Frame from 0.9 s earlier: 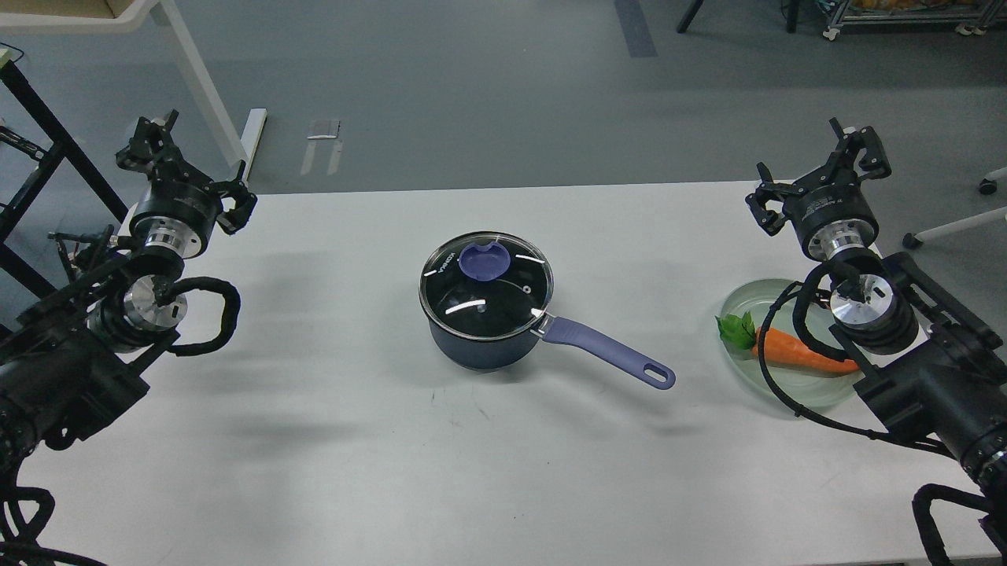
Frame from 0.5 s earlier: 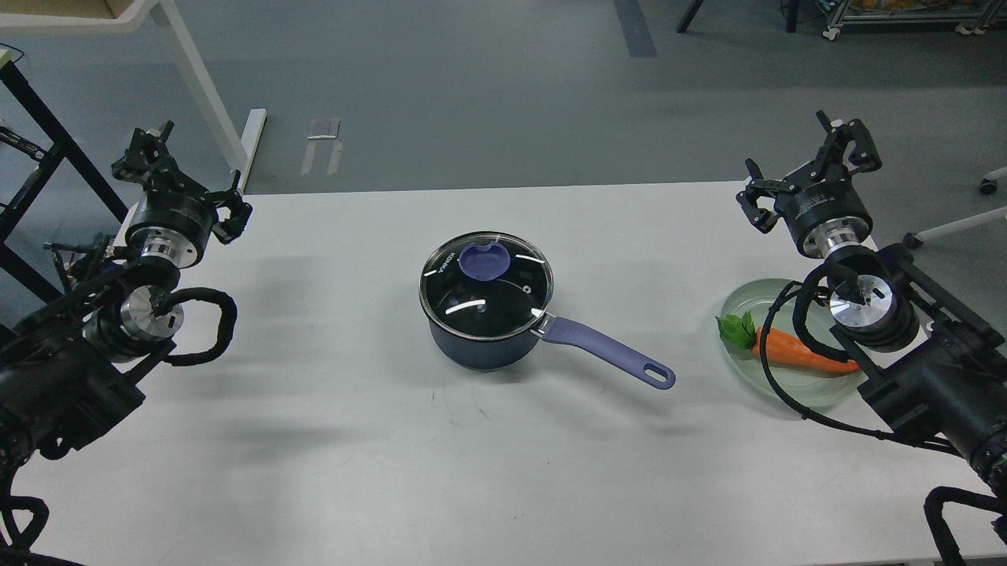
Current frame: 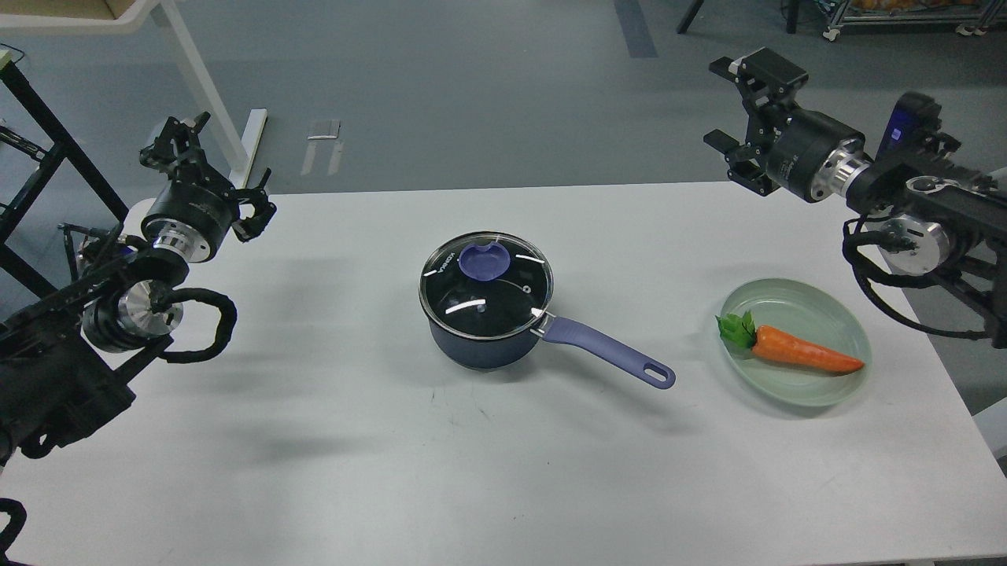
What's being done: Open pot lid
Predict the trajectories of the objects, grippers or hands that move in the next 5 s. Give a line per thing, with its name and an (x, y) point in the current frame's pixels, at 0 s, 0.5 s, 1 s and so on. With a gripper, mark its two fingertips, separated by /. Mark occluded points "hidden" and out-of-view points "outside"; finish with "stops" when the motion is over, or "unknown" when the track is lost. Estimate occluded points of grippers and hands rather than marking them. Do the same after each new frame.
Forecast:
glass lid with purple knob: (486, 285) (486, 285) (486, 285) (487, 283) (490, 277) (490, 278) (489, 278) (489, 278) (489, 278) (473, 263) (338, 273)
robot's left gripper: (200, 118)/(257, 168) (221, 103)/(273, 159) (210, 98)/(263, 154) (214, 98)/(266, 156) (283, 61)/(311, 126) (483, 131)/(442, 139) (517, 248)/(476, 205) (523, 267)/(483, 226) (508, 268)/(477, 235) (505, 259)/(484, 238) (341, 237)/(318, 222)
robot's right gripper: (715, 63)/(708, 130) (575, 247)/(624, 235) (578, 366)/(609, 334) (587, 365)/(605, 346) (592, 357)/(602, 347) stops

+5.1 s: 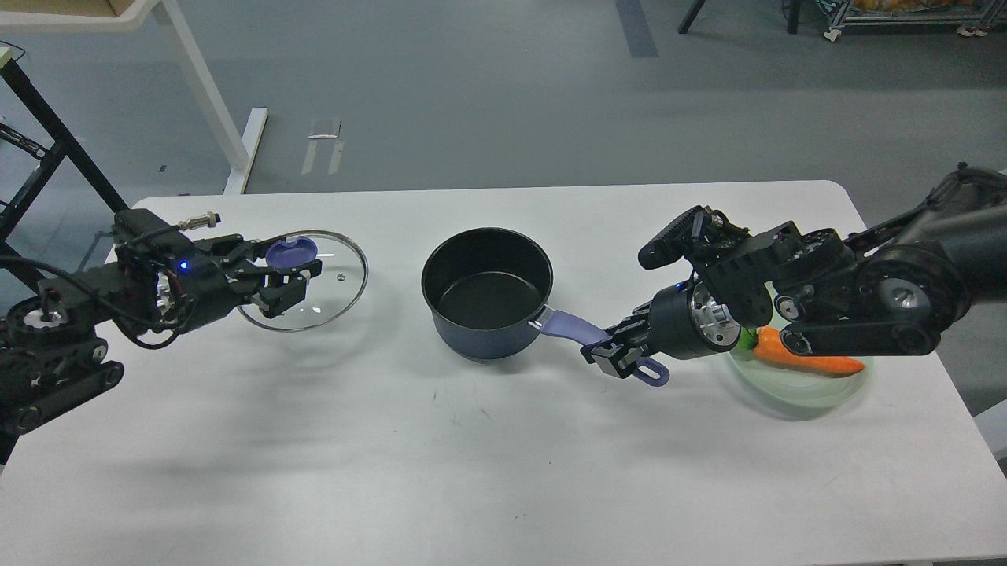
glass lid with purple knob: (302, 280) (262, 305) (255, 307) (252, 307) (250, 309) stops
robot's left gripper: (315, 260)/(292, 245) (267, 292)/(240, 278) (272, 302)/(224, 279) (267, 293)/(216, 273) (263, 294)/(229, 279) (266, 298)/(218, 278) (247, 230)/(193, 225) (208, 108)/(174, 142) (212, 75)/(232, 135) (170, 79)/(215, 137) (166, 88)/(223, 141)
robot's right gripper: (588, 352)/(597, 343) (595, 346)/(605, 337) (594, 347)/(604, 337) (594, 347)/(604, 337) (594, 347)/(604, 338) (593, 349)/(603, 340) (582, 361)/(617, 328) (618, 164)/(665, 170) (717, 13)/(719, 74) (826, 1)/(773, 74) (816, 96)/(749, 139)

